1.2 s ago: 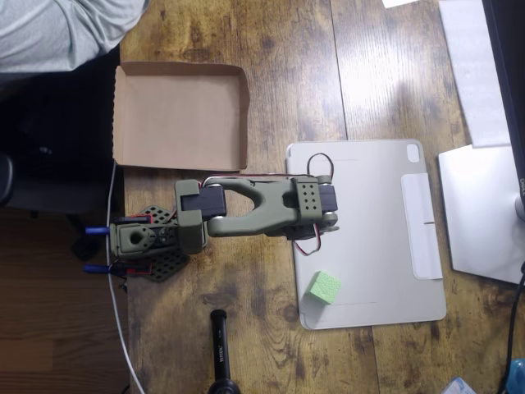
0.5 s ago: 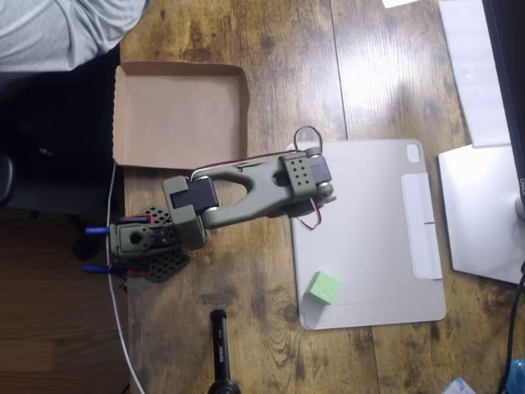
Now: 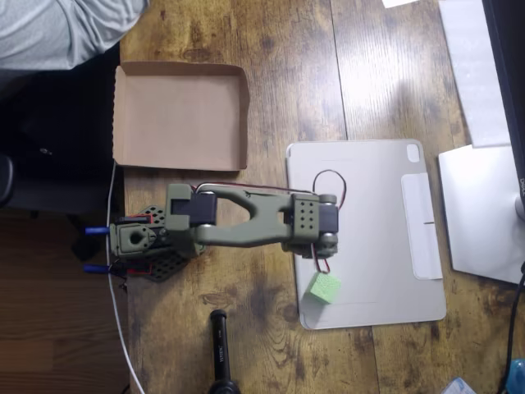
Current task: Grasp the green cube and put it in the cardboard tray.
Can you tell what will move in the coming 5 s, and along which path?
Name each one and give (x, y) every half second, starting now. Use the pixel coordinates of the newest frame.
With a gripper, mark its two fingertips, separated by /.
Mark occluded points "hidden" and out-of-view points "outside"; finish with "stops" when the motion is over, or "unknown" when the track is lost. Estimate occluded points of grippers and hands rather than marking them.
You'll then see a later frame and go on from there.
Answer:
gripper: (281, 245)/(281, 245) (310, 278)/(313, 277) (308, 292)/(317, 291) (295, 262)/(312, 261) (297, 292)/(321, 290) (297, 282)/(326, 281) (289, 283)/(321, 280) (295, 287)/(326, 283) (294, 289)/(319, 284) (295, 289)/(310, 287) (309, 302)/(345, 299)

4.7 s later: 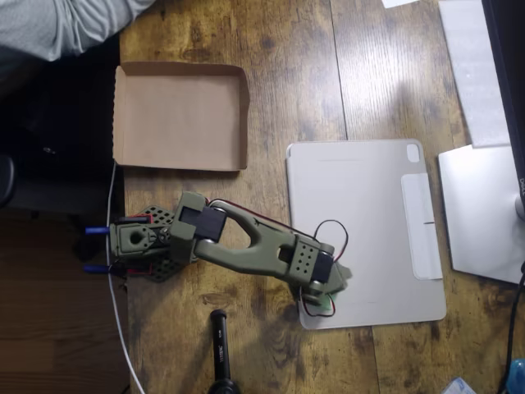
green cube: (323, 294) hidden (335, 300) (330, 288) (279, 159) (216, 114) hidden (208, 120) stops
gripper: (295, 289)/(326, 283) (313, 312)/(347, 310) (307, 305)/(328, 302) (310, 299)/(318, 298) (268, 179)/(274, 176) (207, 138)/(211, 131) (210, 144)/(221, 123) (238, 168)/(252, 152) (248, 218)/(251, 218) (232, 226)/(232, 226) (232, 227)/(232, 227)

